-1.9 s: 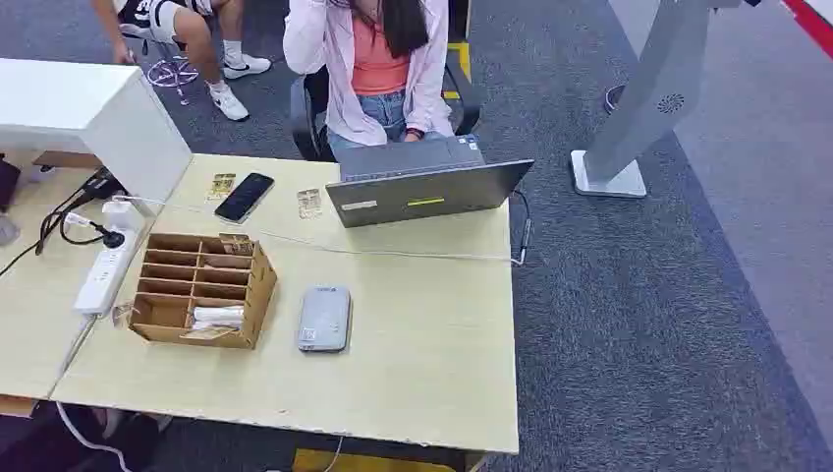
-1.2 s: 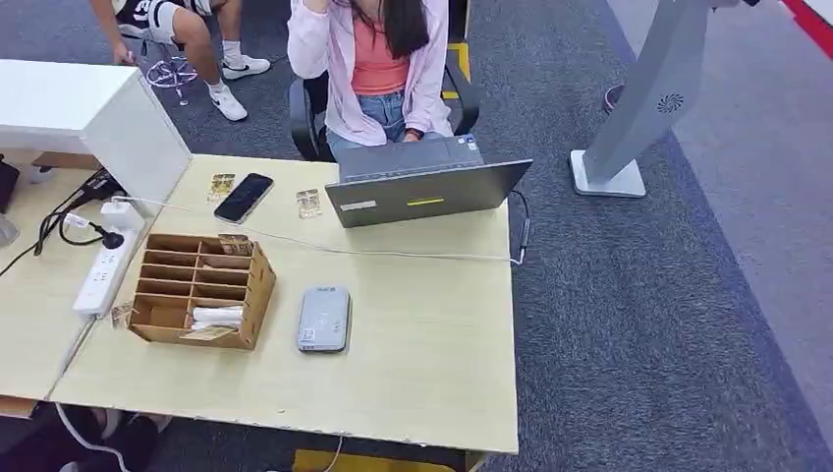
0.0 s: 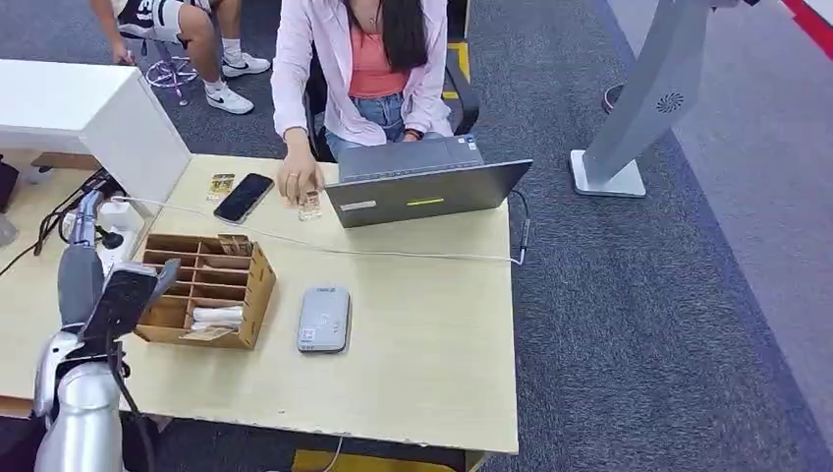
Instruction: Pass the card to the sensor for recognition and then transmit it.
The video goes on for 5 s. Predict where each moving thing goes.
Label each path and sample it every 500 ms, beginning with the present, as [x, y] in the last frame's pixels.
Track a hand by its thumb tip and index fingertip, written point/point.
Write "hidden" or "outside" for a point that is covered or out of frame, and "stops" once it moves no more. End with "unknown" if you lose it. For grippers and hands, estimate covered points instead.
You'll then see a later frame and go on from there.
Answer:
gold patterned card: [308, 206] [303, 205] [265, 197] [178, 155] [148, 140] [143, 129] [153, 131] [198, 160] [285, 219] [305, 243] [324, 268]
gray robot hand: [174, 262]/[96, 193] [159, 210]/[146, 133] [173, 168]/[142, 82] [150, 152]/[134, 72] [137, 138]/[133, 76] [136, 128]/[135, 105] [143, 129]/[142, 110] [189, 160]/[190, 142] [279, 220]/[280, 203] [300, 244]/[303, 226] [321, 268]/[326, 250]
human hand (pink sleeve) on the left: [320, 189]/[305, 202] [303, 192]/[298, 203] [271, 192]/[265, 202] [168, 147]/[165, 144] [130, 132]/[127, 122] [152, 129]/[157, 125] [273, 140]/[288, 150] [393, 138]/[392, 146] [397, 136]/[398, 145] stops

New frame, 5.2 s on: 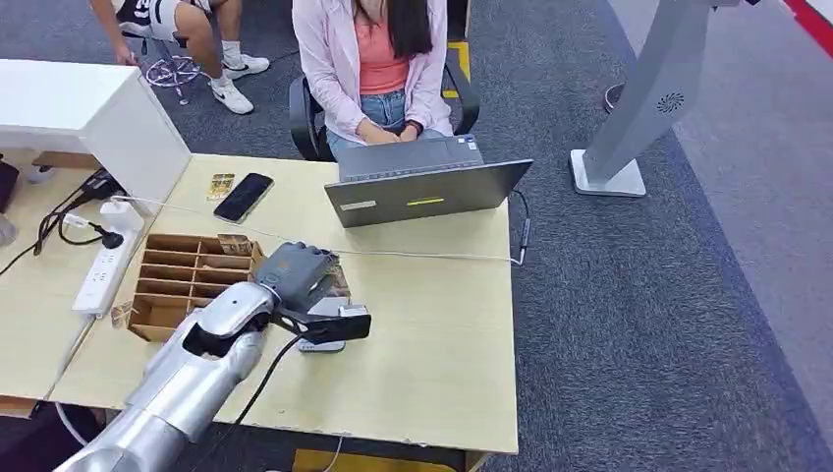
gold patterned card: [332, 278] [331, 299] [305, 300] [294, 263] [284, 206] [250, 176] [185, 122] [207, 131] [286, 182] [305, 190] [305, 190]
gray robot hand: [329, 278]/[335, 259] [327, 296]/[335, 278] [306, 301]/[312, 280] [291, 265]/[298, 245] [277, 210]/[281, 192] [242, 181]/[243, 161] [175, 125]/[171, 104] [175, 139]/[165, 96] [219, 199]/[204, 121] [245, 286]/[233, 210] [248, 337]/[242, 260]
human hand (pink sleeve) on the left: [397, 136]/[400, 145] [397, 136]/[400, 145] [397, 136]/[400, 145] [397, 136]/[400, 145] [365, 127]/[373, 135] [284, 113]/[296, 121] [204, 113]/[202, 123] [220, 133]/[212, 144] [301, 164]/[292, 178] [351, 150]/[342, 157] [382, 141]/[379, 149]

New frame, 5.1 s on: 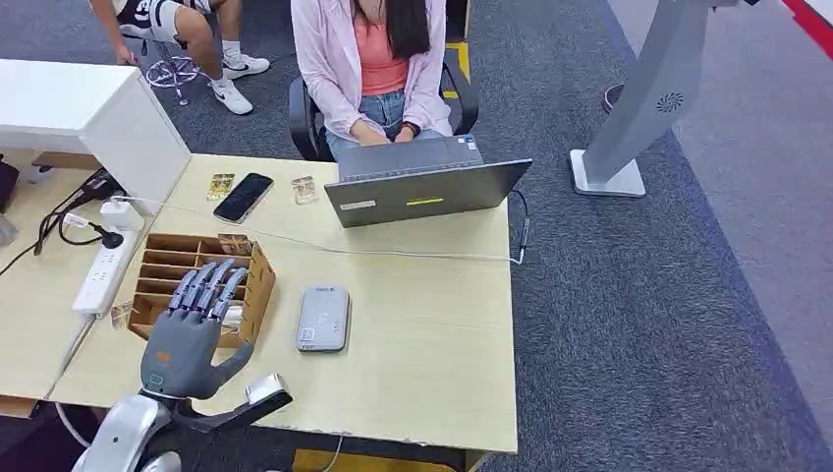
gray robot hand: [249, 347]/[243, 270] [245, 357]/[243, 278] [236, 359]/[230, 280] [224, 358]/[214, 281] [214, 354]/[199, 277] [210, 353]/[192, 276] [213, 354]/[197, 277] [216, 355]/[201, 278] [214, 348]/[203, 286] [209, 336]/[206, 304] [201, 322]/[200, 304]

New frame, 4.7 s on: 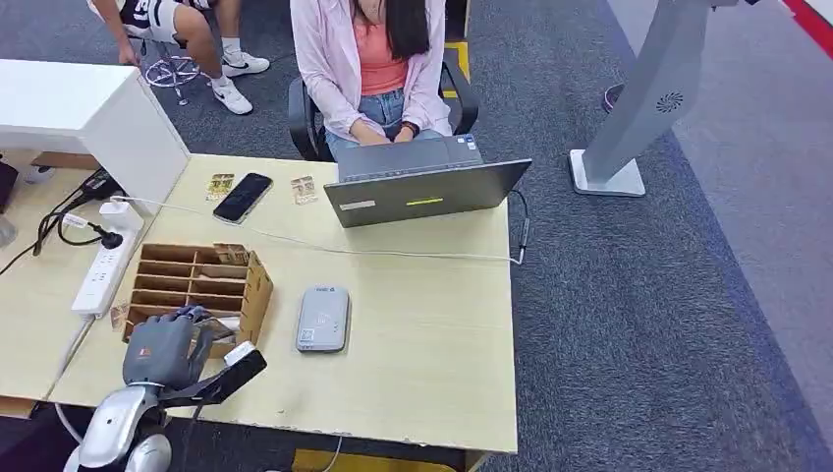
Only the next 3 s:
gold patterned card: [211, 329] [200, 314] [164, 245] [130, 166] [95, 86] [85, 65] [104, 78]
gray robot hand: [207, 331]/[208, 313] [198, 316]/[195, 297] [158, 243]/[151, 226] [127, 165]/[119, 145] [97, 88]/[87, 64] [89, 70]/[79, 43] [94, 87]/[89, 44]
human hand (pink sleeve) on the left: [388, 140]/[388, 147] [388, 140]/[388, 147] [388, 140]/[388, 147] [272, 106]/[267, 121] [156, 73]/[145, 94] [110, 72]/[104, 87] [121, 81]/[115, 93]

